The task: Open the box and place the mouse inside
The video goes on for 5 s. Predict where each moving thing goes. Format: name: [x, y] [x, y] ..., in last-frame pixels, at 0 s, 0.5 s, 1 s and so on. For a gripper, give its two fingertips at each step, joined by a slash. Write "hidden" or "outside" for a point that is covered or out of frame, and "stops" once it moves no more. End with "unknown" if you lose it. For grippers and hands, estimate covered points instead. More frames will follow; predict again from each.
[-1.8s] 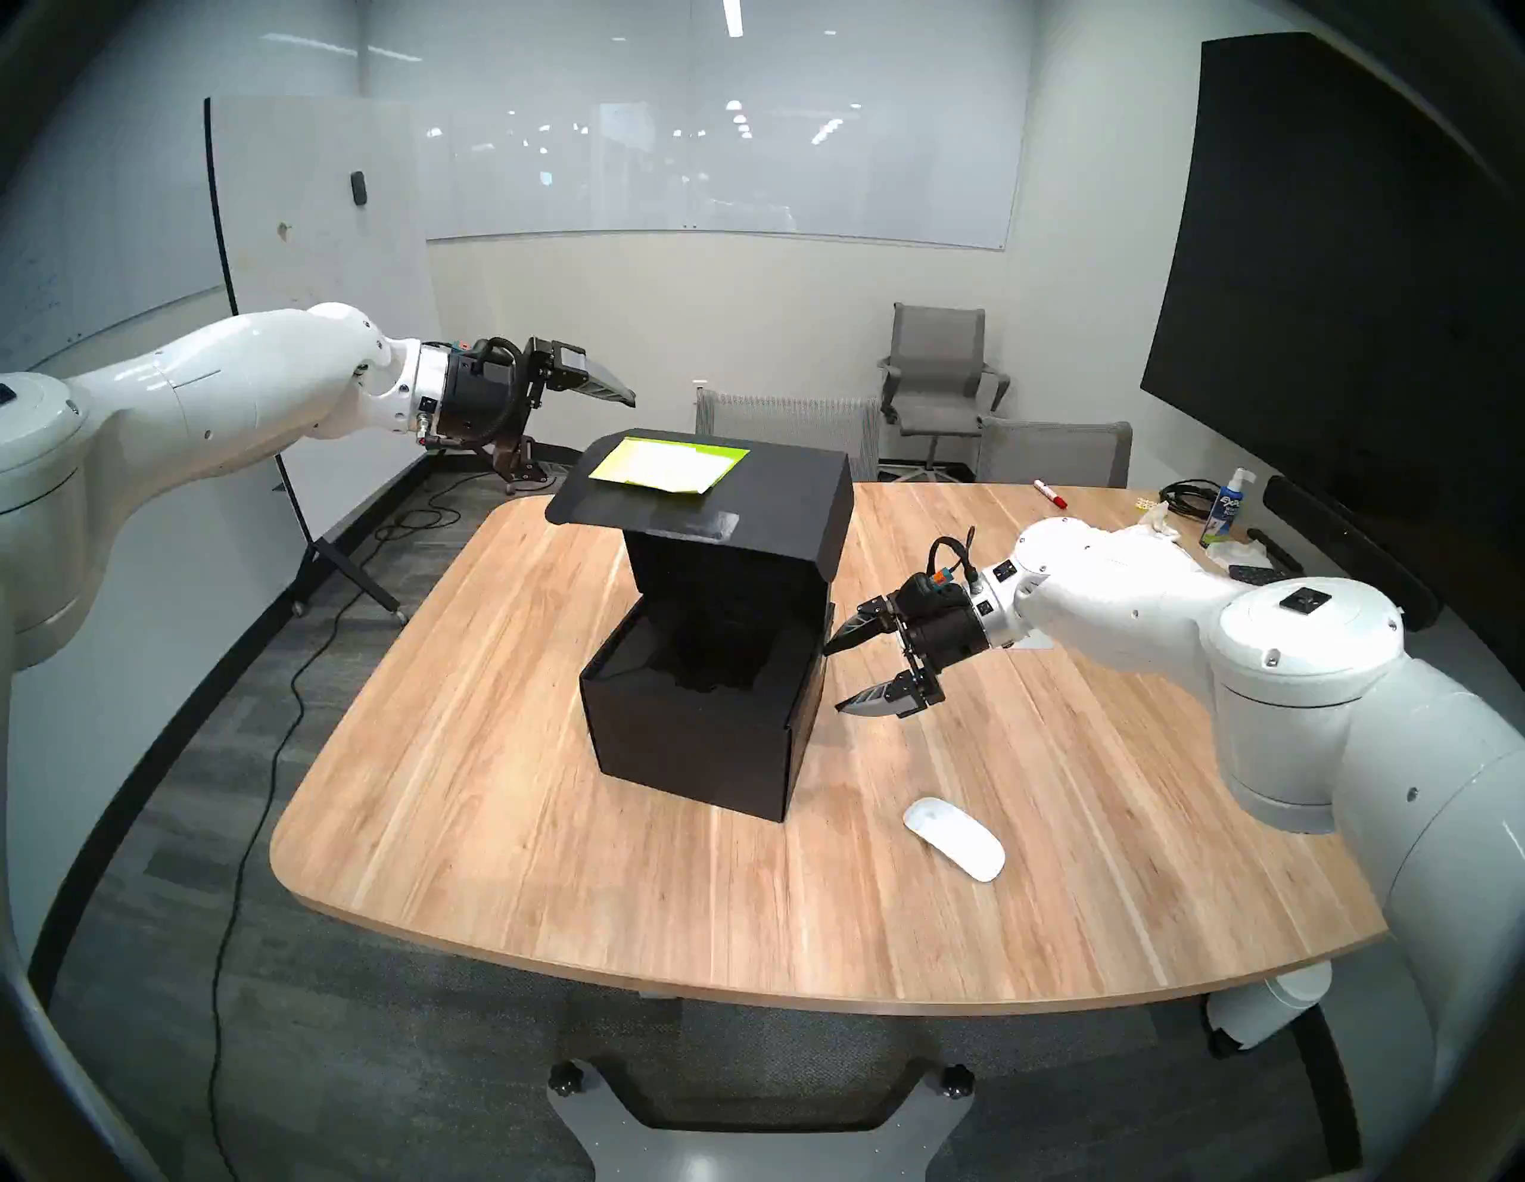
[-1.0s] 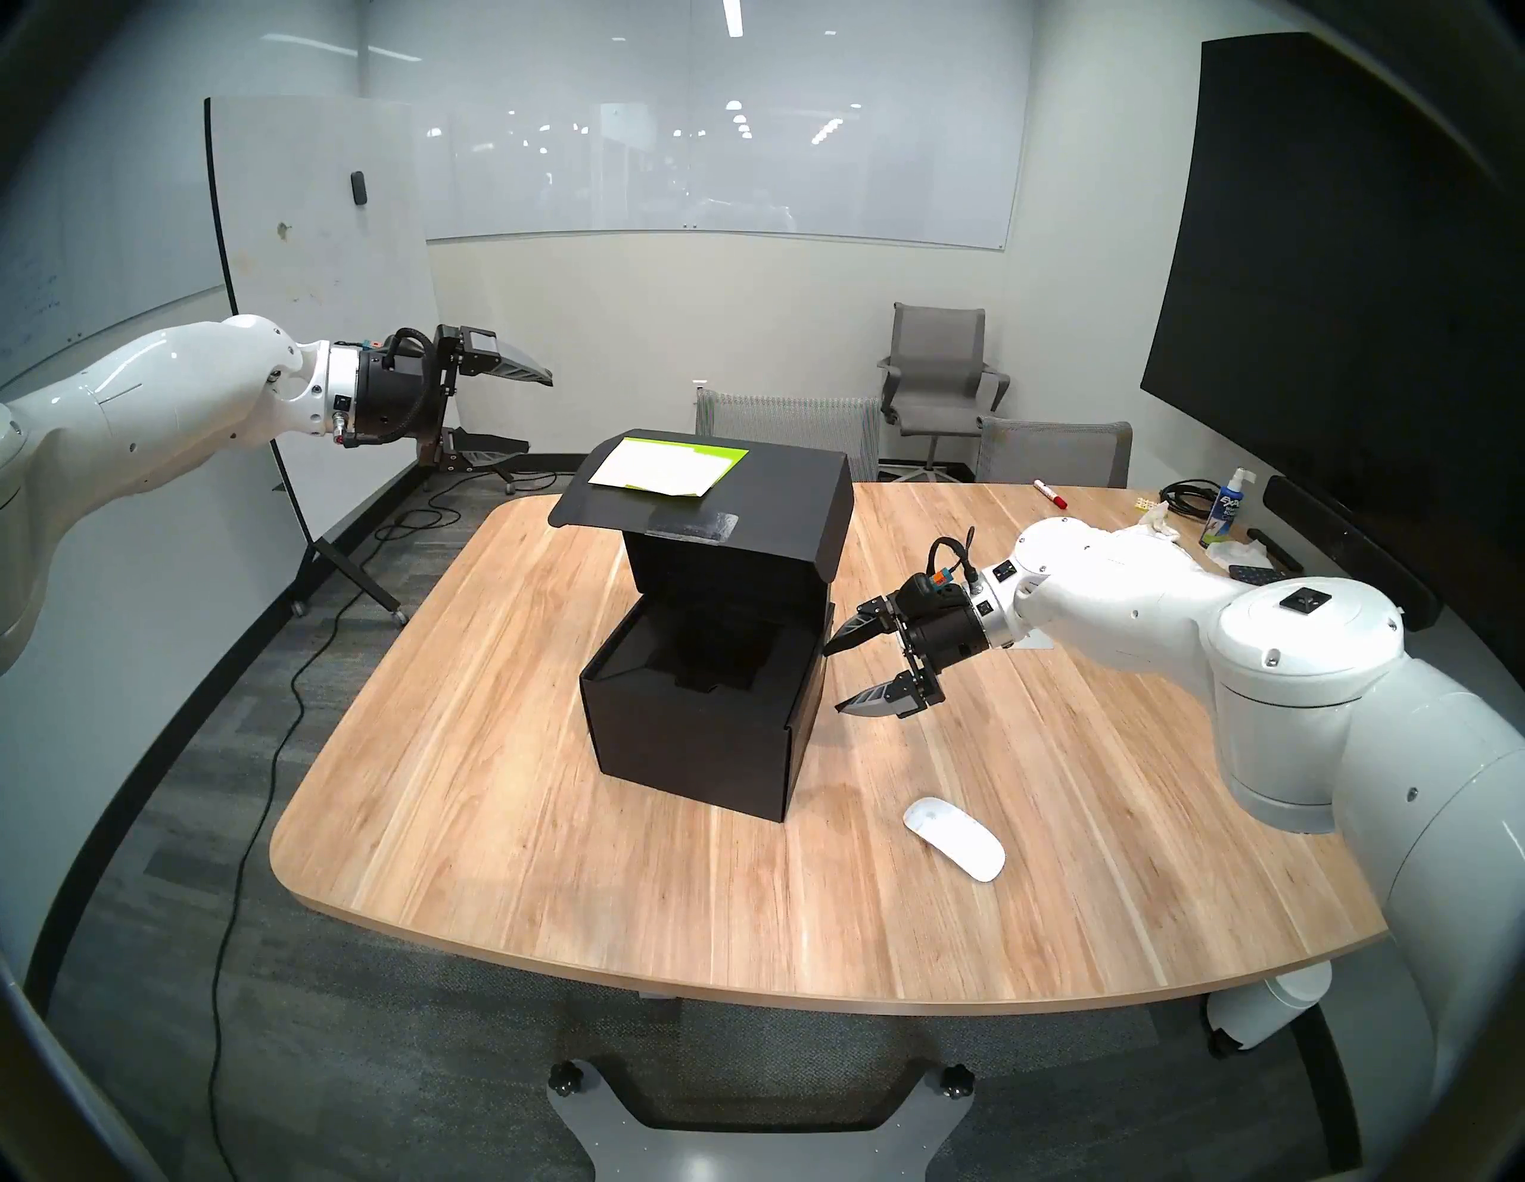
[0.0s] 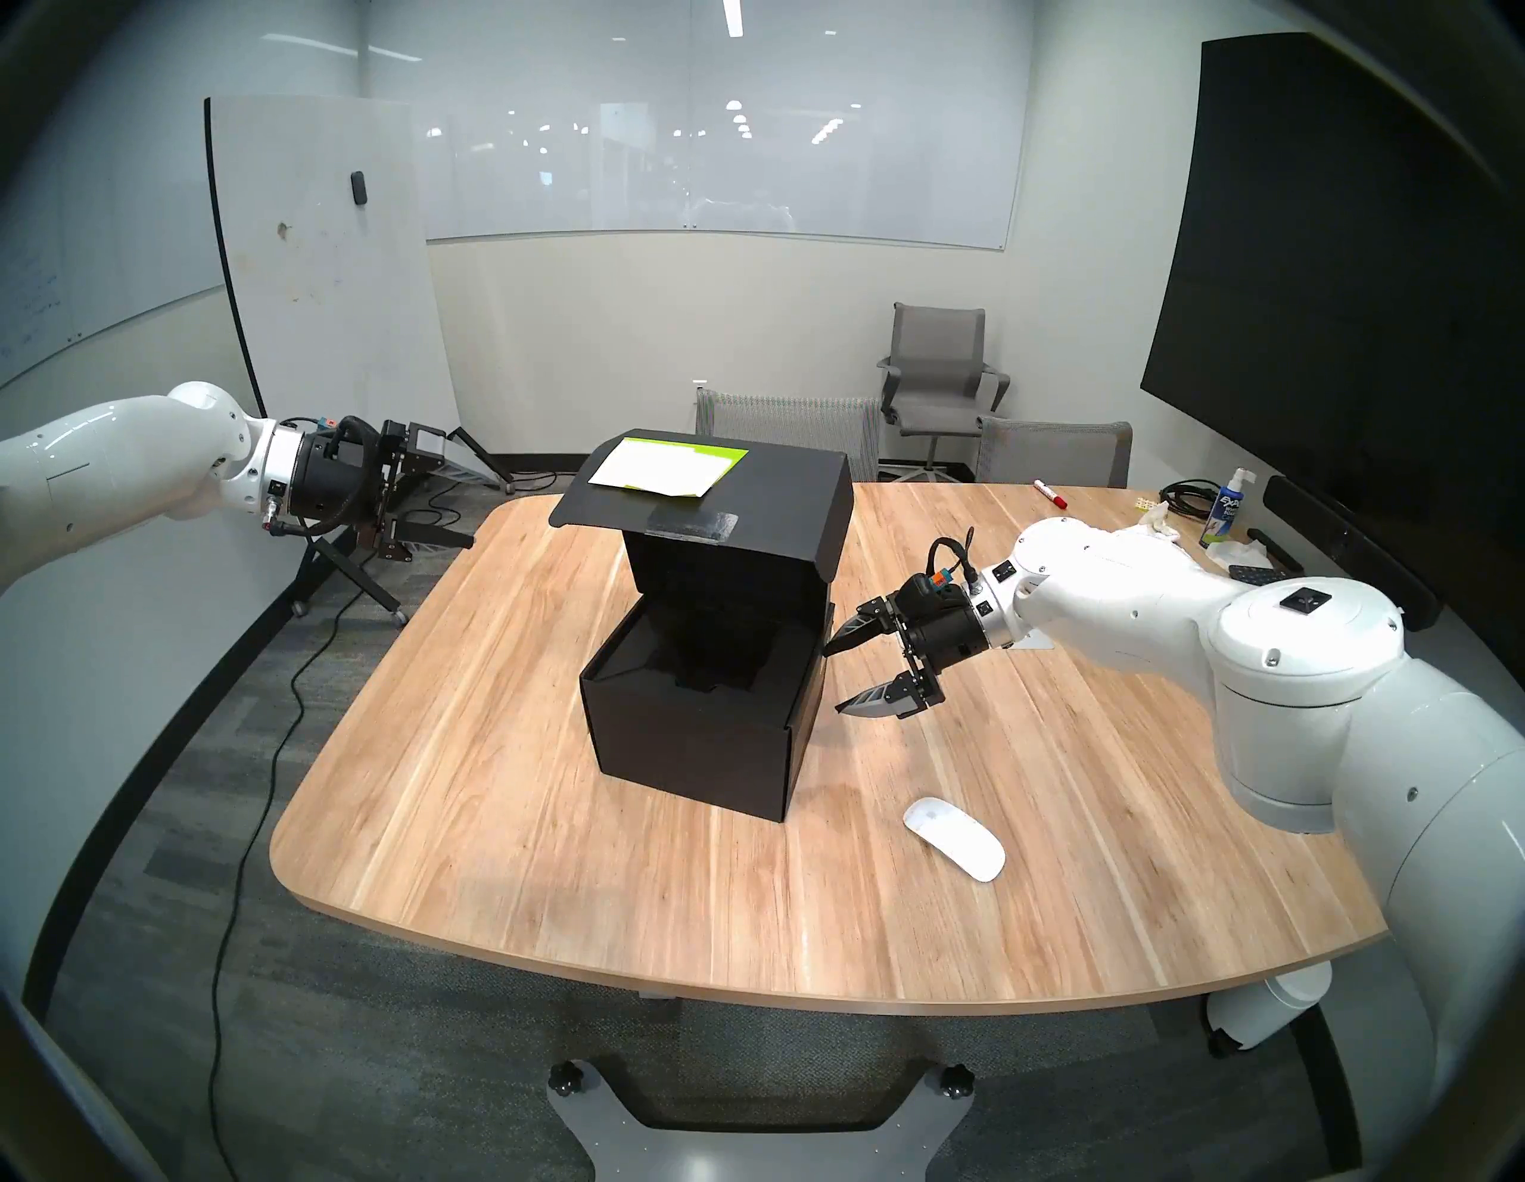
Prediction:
robot's left gripper: [474, 533]/[496, 478] [476, 591]/[507, 547] [498, 606]/[519, 581] [533, 601]/[534, 599] [559, 592]/[560, 591] [572, 574]/[573, 573] [596, 552]/[598, 551] [607, 535]/[607, 533] [605, 532]/[606, 530] [604, 557]/[605, 555] [617, 563]/[618, 562]

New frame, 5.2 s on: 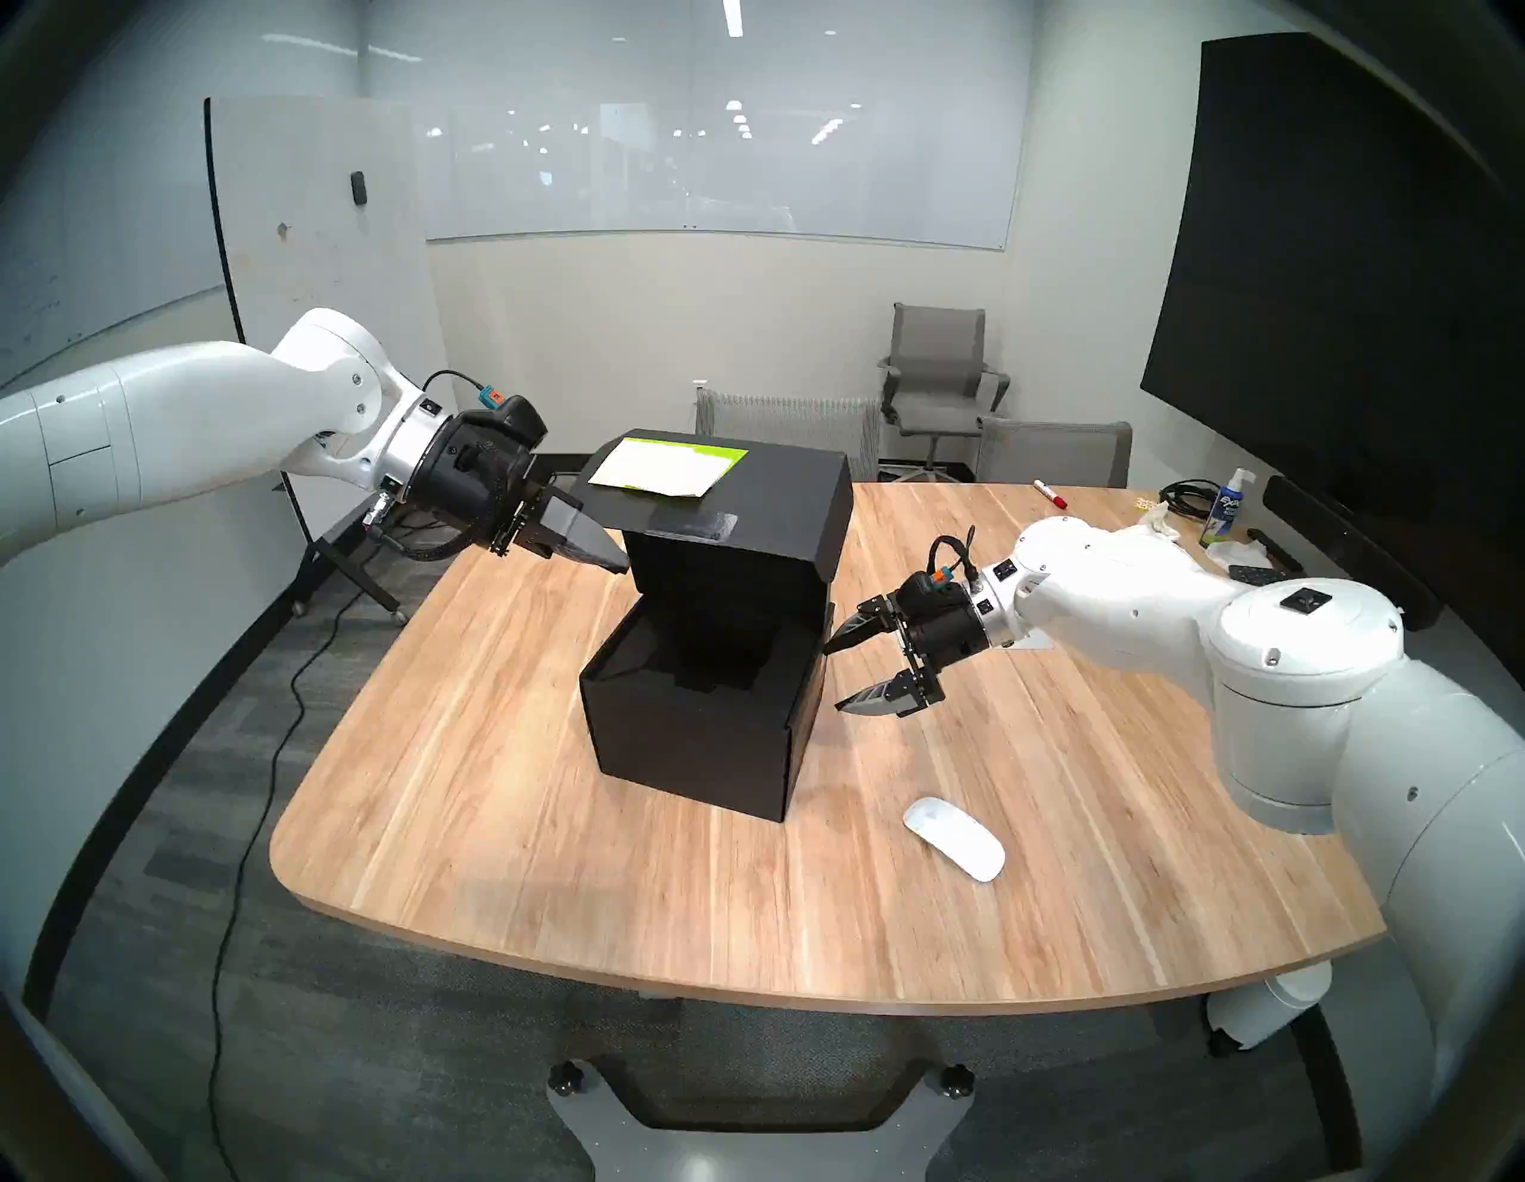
black cardboard box: [710, 627] [715, 622] [719, 621] [723, 622] [725, 619] [724, 625] [712, 677] stops
robot's left gripper: [627, 561]/[628, 560] [647, 540]/[649, 539] [694, 491]/[696, 490] [739, 457]/[741, 456] [747, 467]/[749, 466] [754, 469]/[756, 468] [731, 456]/[733, 455] [649, 479]/[650, 478] [588, 498]/[590, 497] [565, 514]/[567, 513] [540, 524]/[541, 523]

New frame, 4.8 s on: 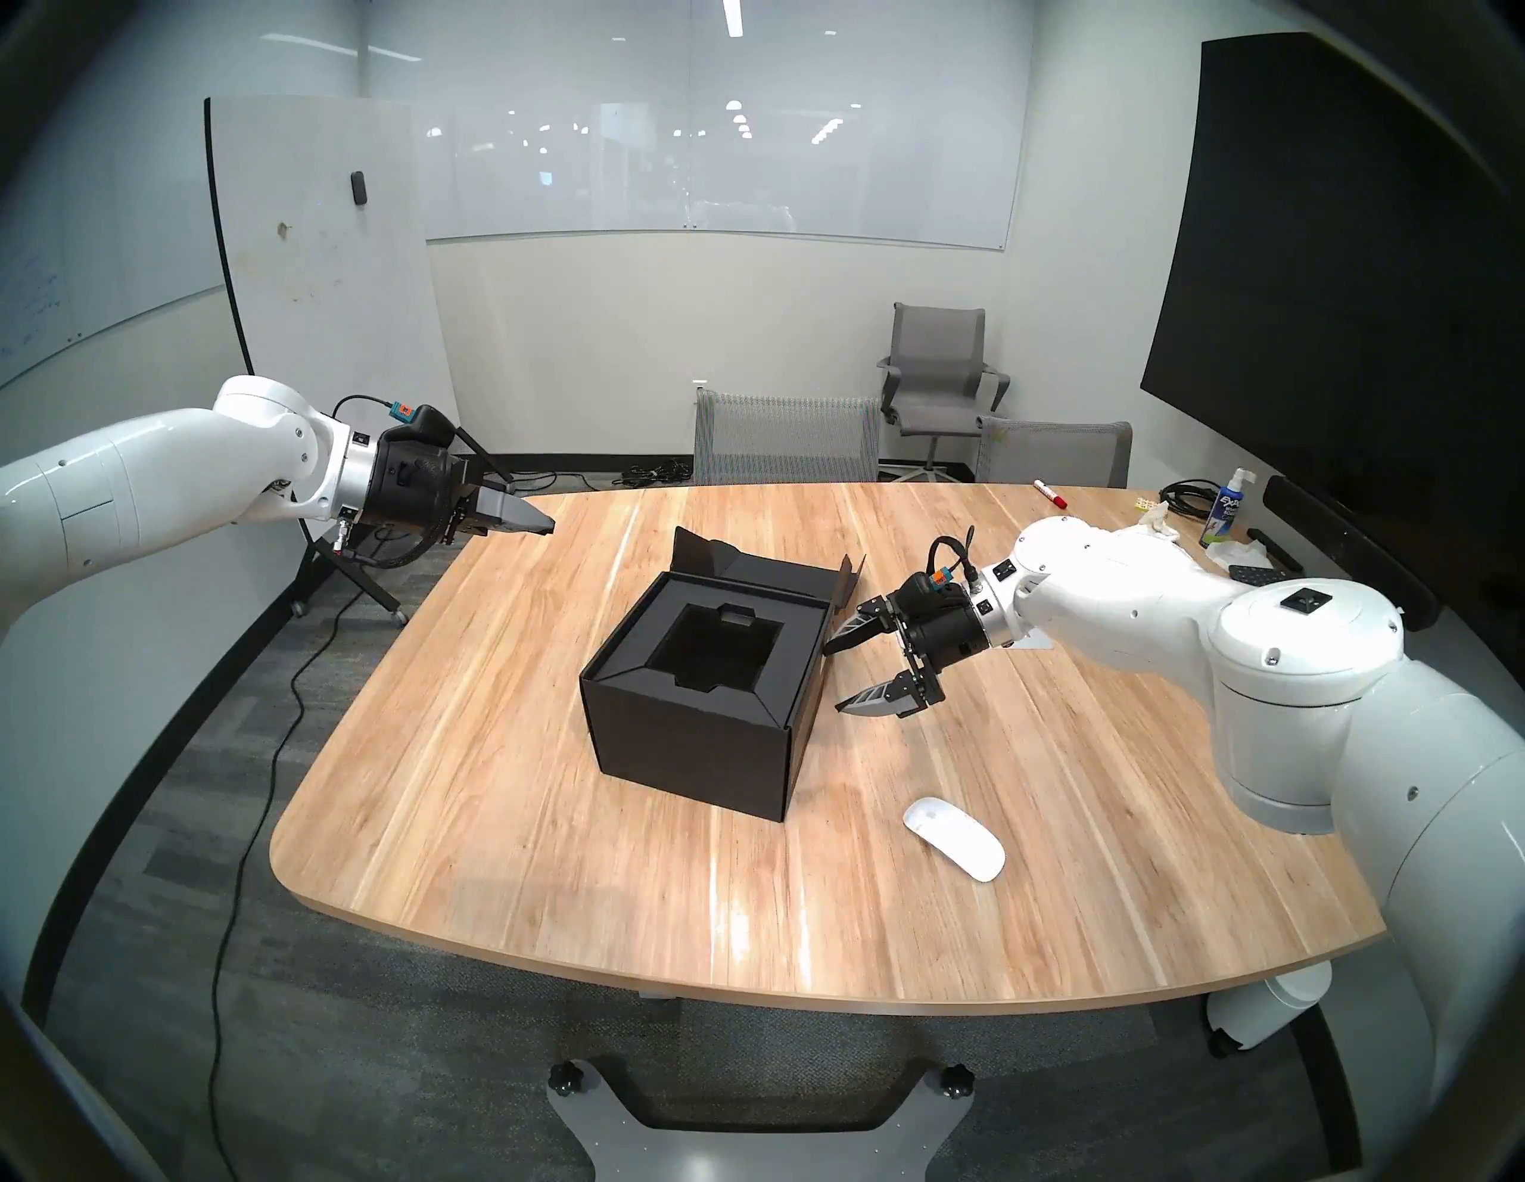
robot's left gripper: [551, 521]/[553, 520] [519, 526]/[520, 526] [477, 554]/[477, 554] [454, 585]/[454, 585] stops

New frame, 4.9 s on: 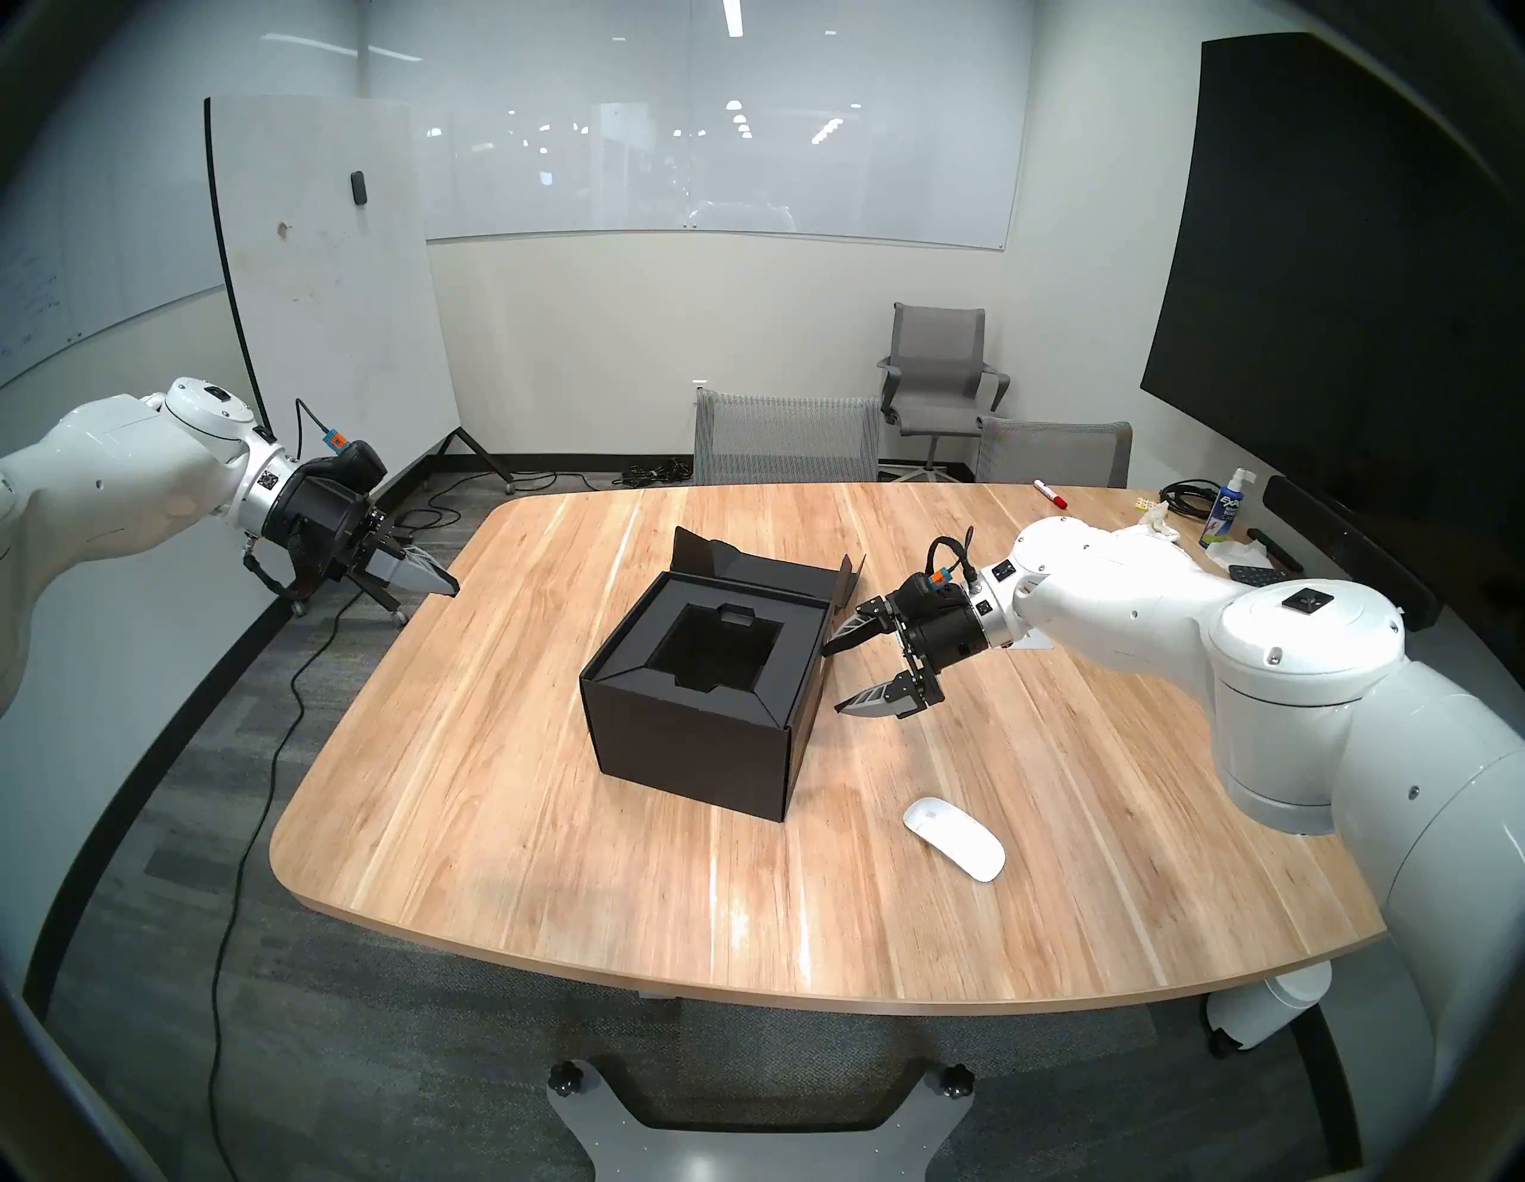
robot's right gripper: [824, 655]/[837, 708] [824, 656]/[837, 709] [820, 666]/[836, 717] [824, 679]/[843, 729] [837, 696]/[858, 744] [841, 718]/[868, 766] [852, 733]/[885, 781] [859, 724]/[888, 772] [874, 706]/[890, 751] [866, 724]/[878, 767] [874, 750]/[880, 790]

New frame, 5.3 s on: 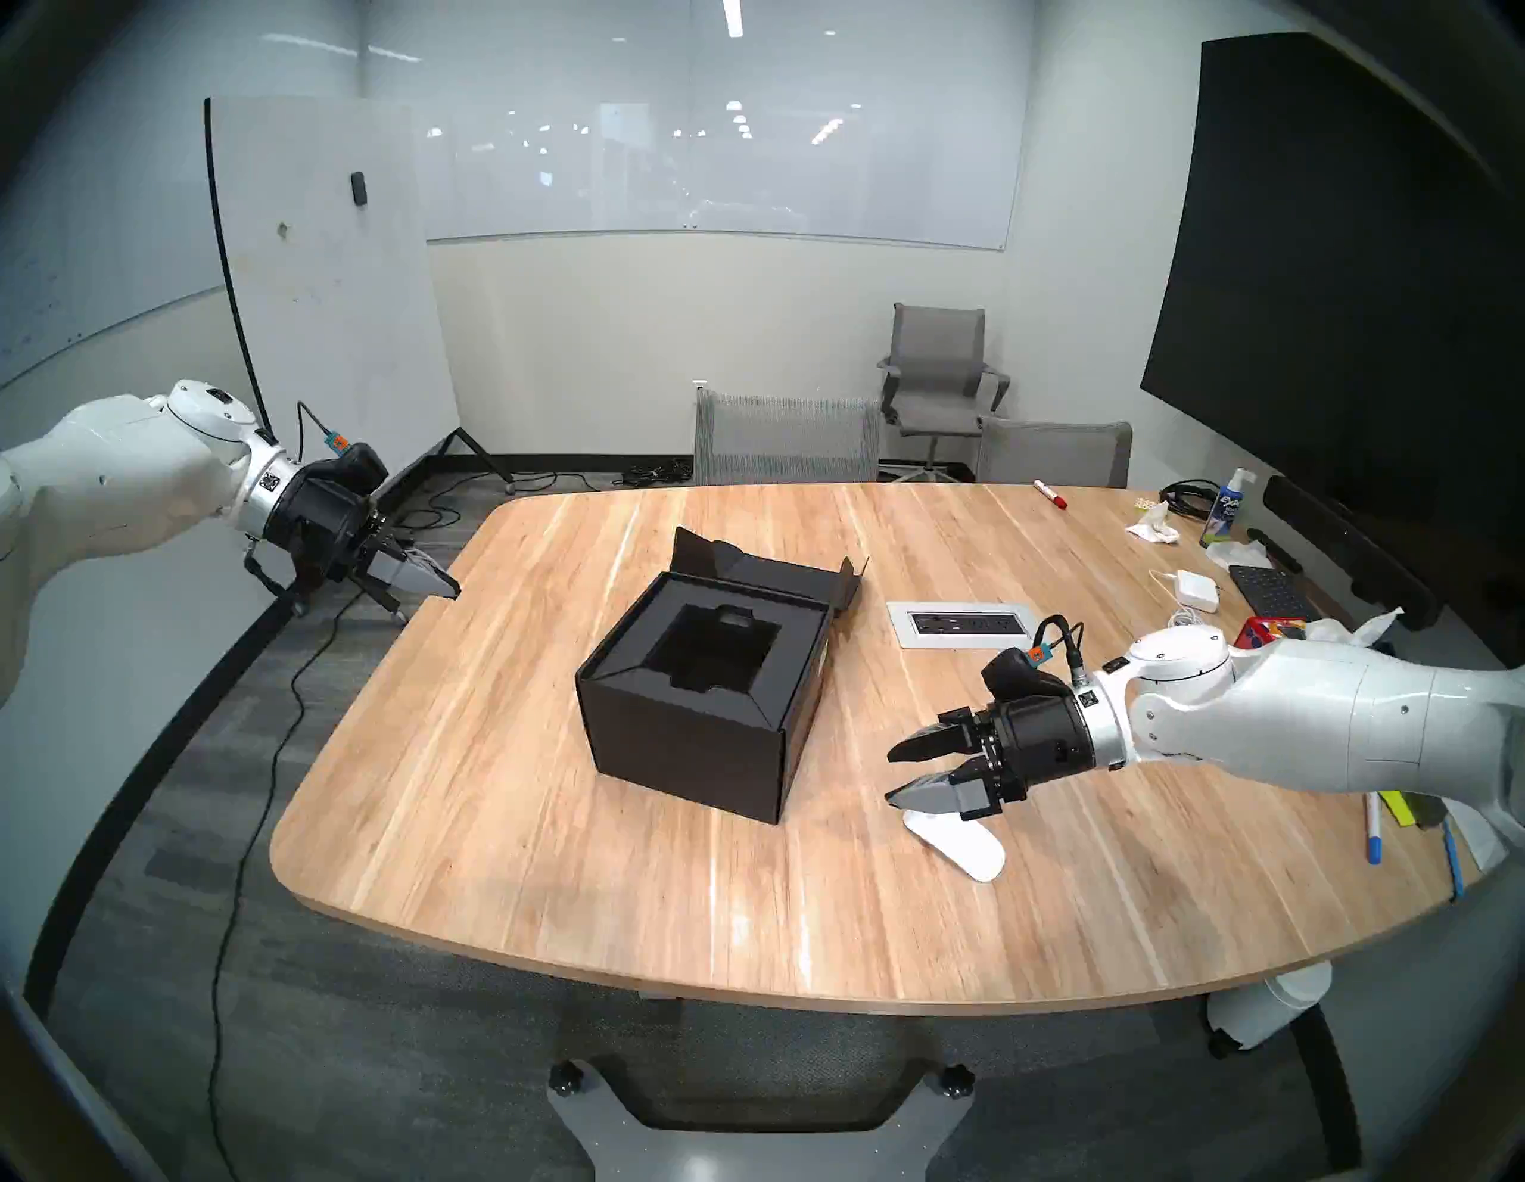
robot's right gripper: [889, 760]/[889, 799] [911, 781]/[901, 818] [935, 798]/[917, 831] [949, 809]/[928, 845] [956, 809]/[935, 846] [963, 827]/[941, 863] [977, 836]/[951, 873] [999, 840]/[970, 877] [1004, 818]/[974, 857] [993, 809]/[964, 849] [980, 825]/[952, 864]

